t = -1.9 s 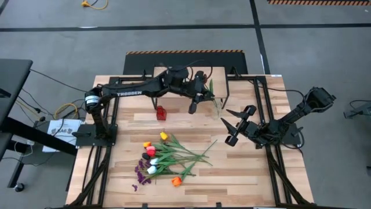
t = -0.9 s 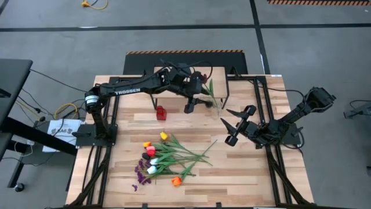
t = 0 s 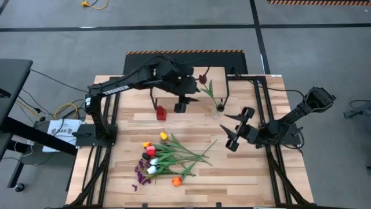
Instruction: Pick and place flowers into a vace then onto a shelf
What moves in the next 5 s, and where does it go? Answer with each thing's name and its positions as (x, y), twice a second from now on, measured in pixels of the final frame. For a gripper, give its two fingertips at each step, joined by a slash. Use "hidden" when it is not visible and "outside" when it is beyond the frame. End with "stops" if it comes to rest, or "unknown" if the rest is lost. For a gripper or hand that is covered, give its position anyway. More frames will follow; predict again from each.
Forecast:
orange tulip: (187, 171) (187, 171) (187, 171) (187, 171) (187, 171) (187, 170) (184, 168) (179, 165) (184, 147) (217, 104) (242, 72)
robot's left gripper: (198, 93)/(197, 101) (176, 94)/(176, 103) (151, 105)/(150, 114) (150, 111)/(149, 119) stops
robot's right gripper: (220, 125)/(224, 116) (198, 138)/(200, 129) (188, 155)/(187, 147) (188, 166)/(186, 160) (191, 170)/(189, 165) (192, 169)/(190, 165) (190, 167)/(190, 167) (185, 165)/(185, 165) (187, 144)/(187, 144) (212, 98)/(212, 98) (236, 76)/(236, 76)

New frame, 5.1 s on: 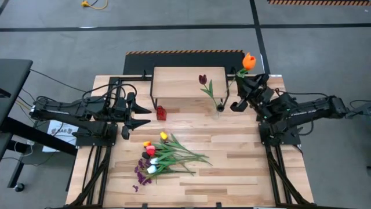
orange tulip: (242, 71) (238, 73) (232, 77) (228, 79) (225, 82) (222, 92) (218, 95) (215, 95) (211, 95) stops
robot's right gripper: (236, 75)/(236, 75) (233, 77)/(233, 77) (227, 82)/(227, 82) (224, 83)/(224, 83) (221, 85)/(223, 84) (220, 91)/(223, 88) (224, 98)/(228, 94) (230, 104)/(234, 99) (228, 123)/(229, 118) (217, 144)/(218, 139) (193, 148)/(195, 143)

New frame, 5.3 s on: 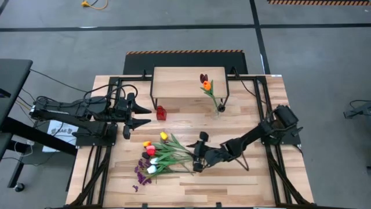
red tulip: (168, 154) (168, 154) (168, 154) (168, 154) (168, 154) (167, 156) (166, 158) (166, 156) (171, 135) (196, 102) (231, 73)
robot's right gripper: (185, 152)/(186, 147) (177, 158)/(178, 153) (178, 157)/(178, 152) (180, 157)/(180, 153) (180, 155)/(180, 153) (180, 154)/(180, 154) (178, 155)/(178, 155) (181, 152)/(181, 152) (193, 135)/(193, 135) (200, 105)/(200, 105) (237, 78)/(237, 78)

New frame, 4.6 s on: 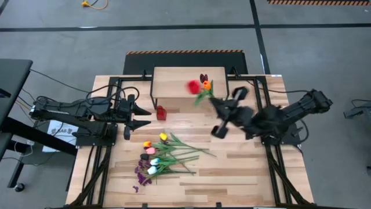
red tulip: (202, 95) (238, 68) (238, 69) (239, 70) (234, 70) (226, 70) (222, 72) (218, 74) (216, 75) stops
robot's left gripper: (151, 114)/(151, 121) (151, 114)/(151, 121) (152, 114)/(152, 121) (152, 113)/(152, 121) (153, 114)/(152, 121) (153, 114)/(152, 121) (153, 114)/(152, 122) (158, 119)/(158, 126) stops
robot's right gripper: (210, 99)/(210, 99) (239, 76)/(239, 76) (250, 77)/(250, 77) (244, 80)/(244, 80) (232, 81)/(232, 81) (224, 82)/(224, 82) (223, 83)/(223, 83) (221, 85)/(221, 85) (218, 87)/(218, 87) stops

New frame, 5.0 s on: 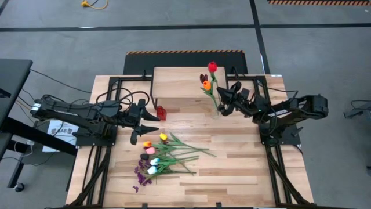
red tulip: (215, 78) (212, 78) (209, 78) (206, 80) (206, 82) (213, 85) (220, 89) (219, 91) (219, 89) stops
robot's right gripper: (217, 88)/(217, 88) (213, 88)/(213, 88) (213, 88)/(213, 88) (211, 89)/(212, 88) (210, 91)/(212, 88) (215, 92)/(217, 89) (218, 92)/(219, 90) (216, 96)/(217, 94) (214, 97)/(215, 94) (211, 97)/(212, 94) (216, 97)/(217, 94)

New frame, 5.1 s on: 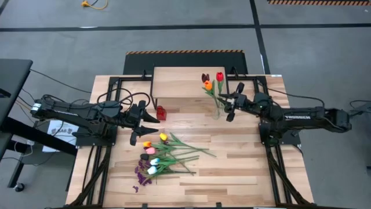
robot's left gripper: (160, 122)/(158, 129) (160, 122)/(159, 129) (150, 121)/(148, 130) (141, 135)/(139, 144) (137, 147)/(134, 156) (130, 153)/(127, 162) (126, 156)/(123, 166) stops
robot's right gripper: (217, 98)/(218, 95) (223, 95)/(225, 92) (229, 102)/(231, 100) (227, 126)/(227, 125) (209, 149)/(209, 148) (187, 155)/(187, 154) (177, 152)/(178, 151) (179, 153)/(180, 150) (177, 156)/(177, 154) stops

